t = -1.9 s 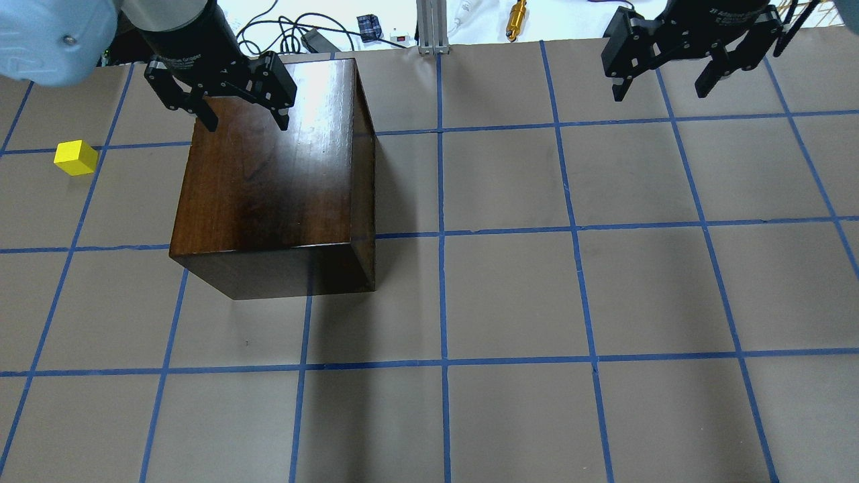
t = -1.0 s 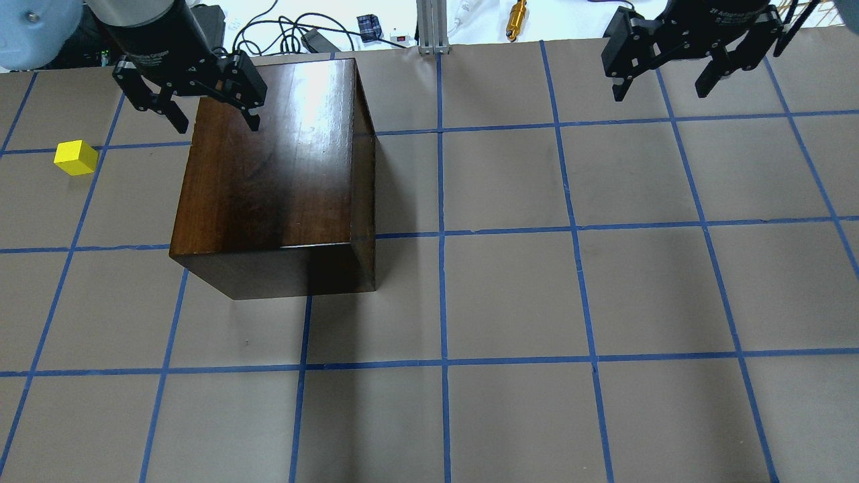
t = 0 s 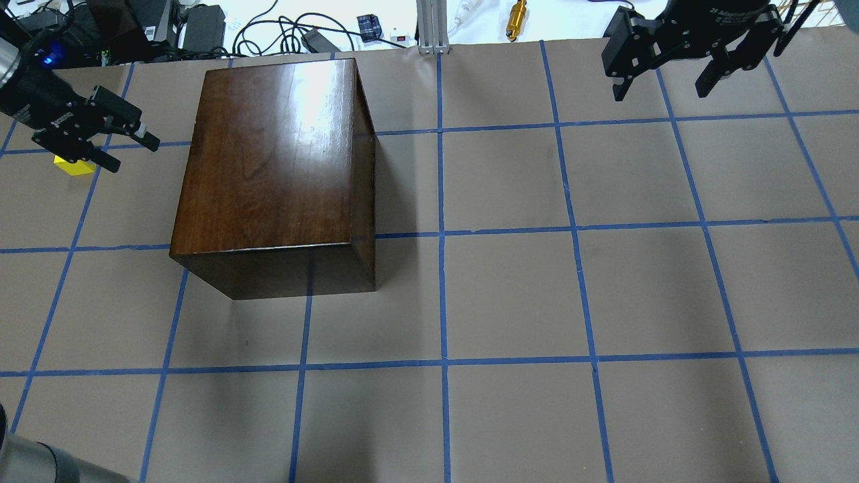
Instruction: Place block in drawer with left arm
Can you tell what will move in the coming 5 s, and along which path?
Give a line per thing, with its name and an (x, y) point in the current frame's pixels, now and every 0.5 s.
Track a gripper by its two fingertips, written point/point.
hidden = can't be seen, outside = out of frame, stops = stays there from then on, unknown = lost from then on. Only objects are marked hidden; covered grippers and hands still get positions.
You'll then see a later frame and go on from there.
wooden drawer with metal handle: hidden hidden hidden hidden hidden hidden hidden (246, 177) (233, 179) (219, 181) (210, 182)
robot's left gripper: (122, 167)/(158, 148) (151, 191)/(182, 176) (162, 194)/(191, 180) (166, 194)/(195, 181) (170, 198)/(200, 183) (169, 198)/(199, 185) (155, 198)/(188, 187) (148, 198)/(181, 187) (133, 201)/(166, 190) (119, 206)/(151, 195) (108, 211)/(140, 198)

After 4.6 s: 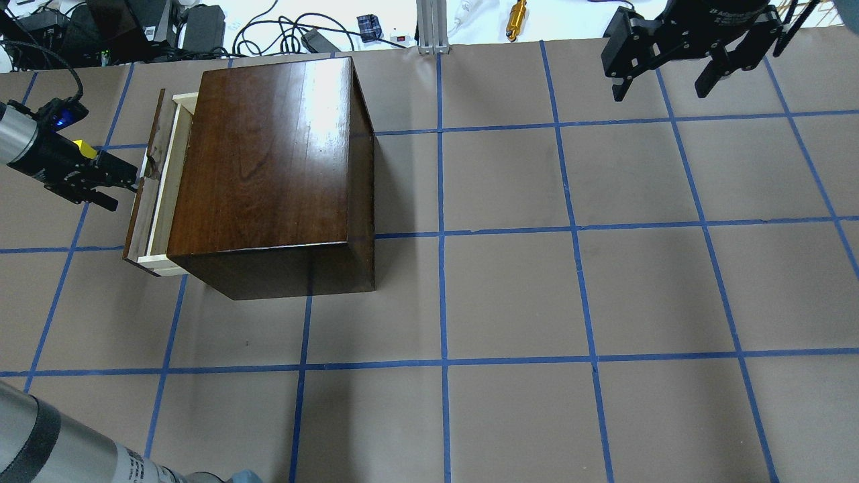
wooden drawer with metal handle: (217, 181) (210, 182) (202, 182) (193, 183) stops
robot's left gripper: (118, 206)/(150, 195) (108, 211)/(139, 199) (103, 213)/(135, 199) (92, 215)/(124, 202) (88, 214)/(119, 200) (67, 200)/(99, 185) (16, 180)/(54, 170) outside/(33, 172) outside/(24, 173) (20, 138)/(27, 172) (57, 126)/(53, 163)

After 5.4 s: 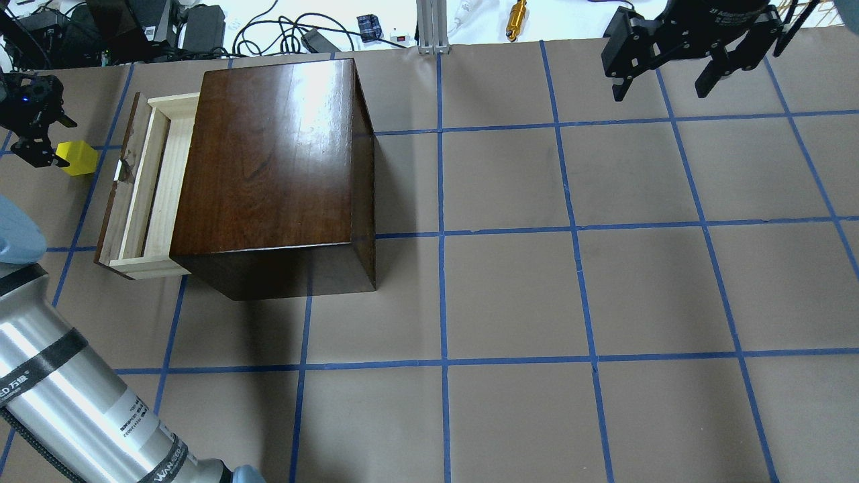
yellow block: (77, 158) (77, 158) (77, 158) (77, 157) (72, 151) (58, 141) (44, 131) (72, 120) (107, 127) (134, 144) (145, 155)
robot's left gripper: (71, 127)/(64, 163) (75, 130)/(69, 166) (80, 138)/(74, 170) (82, 145)/(78, 167) (81, 145)/(77, 165) (69, 137)/(65, 158) (49, 121)/(42, 143) (69, 100)/(57, 123) (119, 117)/(106, 141) (147, 139)/(137, 163) (153, 145)/(145, 170)

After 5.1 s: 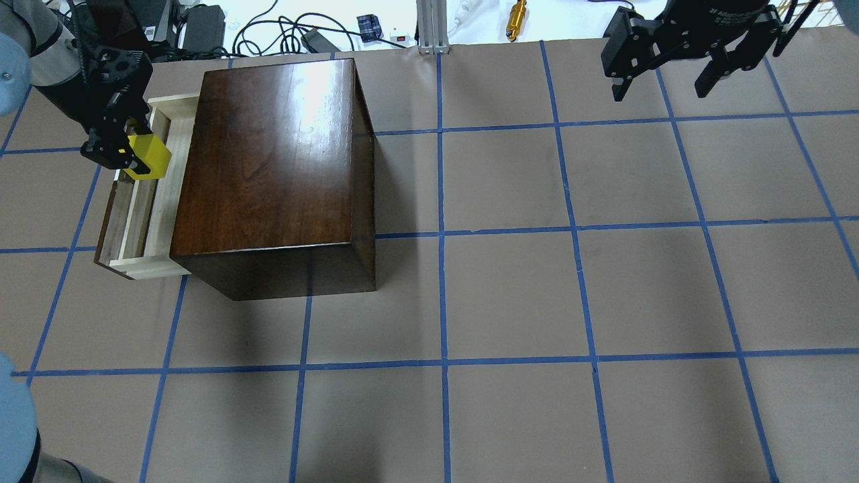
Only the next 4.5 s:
yellow block: (148, 157) (151, 161) (156, 165) (169, 179) stops
robot's left gripper: (154, 146)/(146, 171) (159, 151)/(151, 176) (163, 154)/(155, 178) (169, 158)/(159, 193) (152, 142)/(140, 185) (142, 114)/(140, 159) (206, 111)/(227, 154) (226, 133)/(275, 159) (207, 126)/(271, 136) (197, 123)/(265, 127)

